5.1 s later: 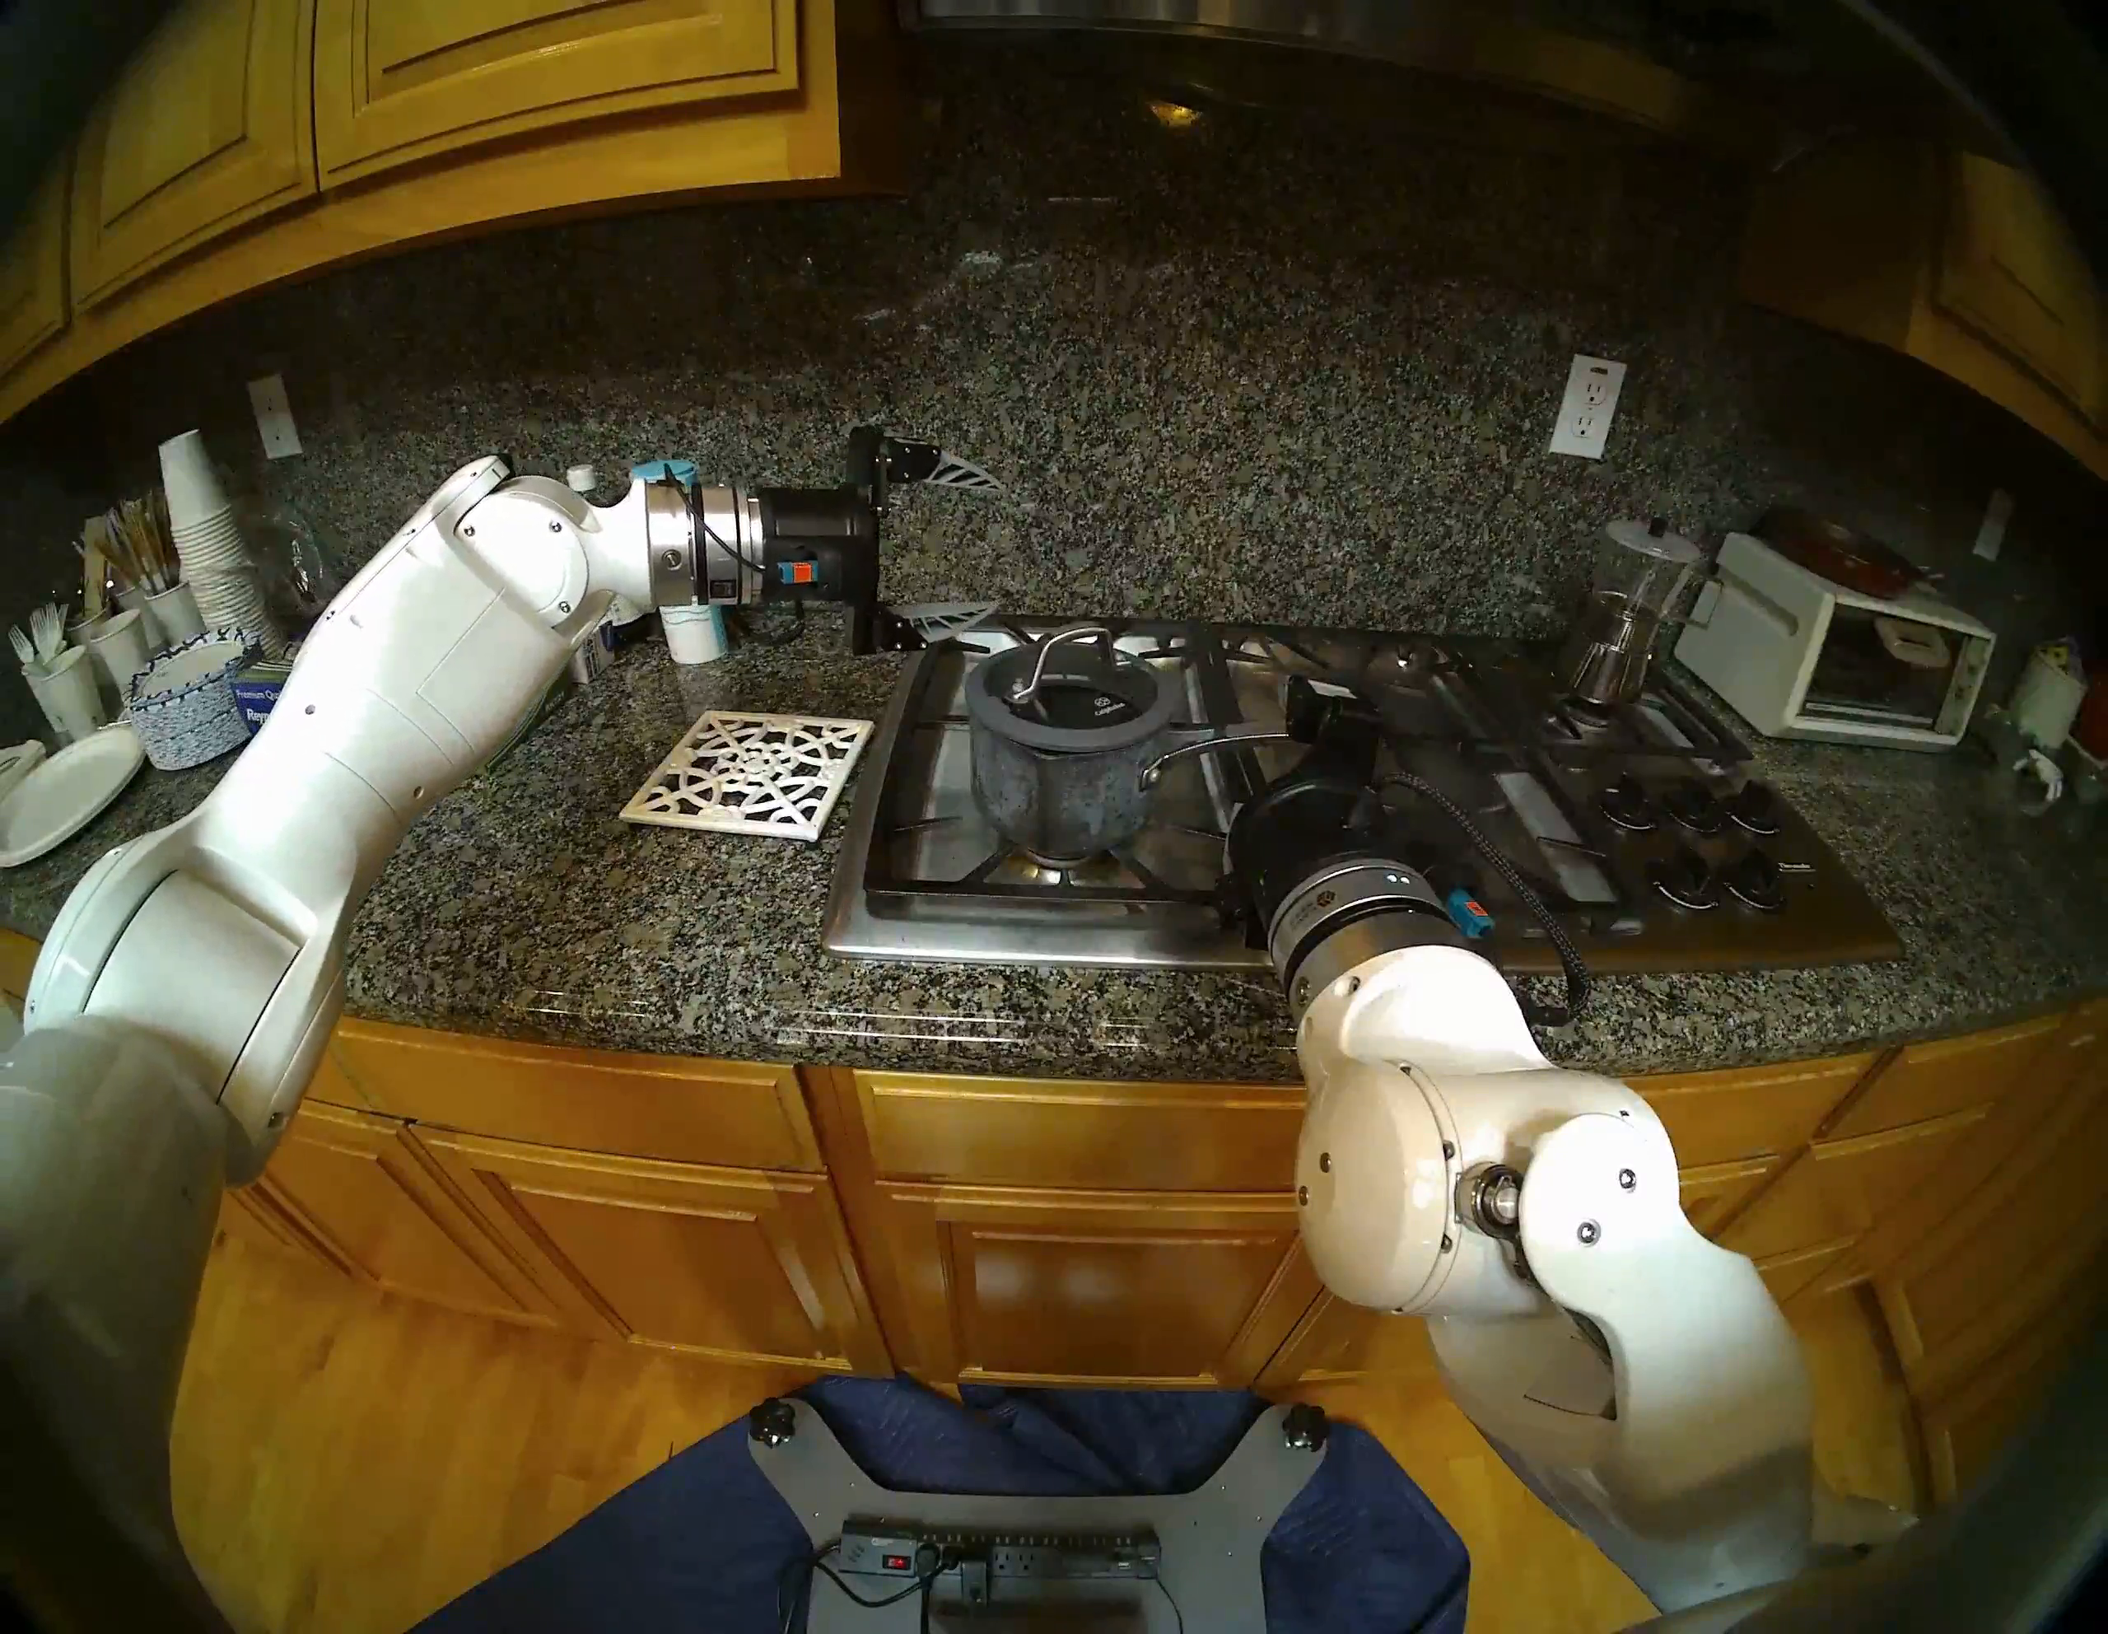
robot's left gripper: [956, 484]/[948, 596] [958, 474]/[951, 587] [960, 471]/[950, 584] [961, 477]/[949, 589] [972, 456]/[954, 573] [988, 453]/[958, 578] [1005, 474]/[963, 599] [1014, 491]/[965, 616] [995, 496]/[950, 620] [996, 475]/[954, 600] [998, 458]/[961, 572]

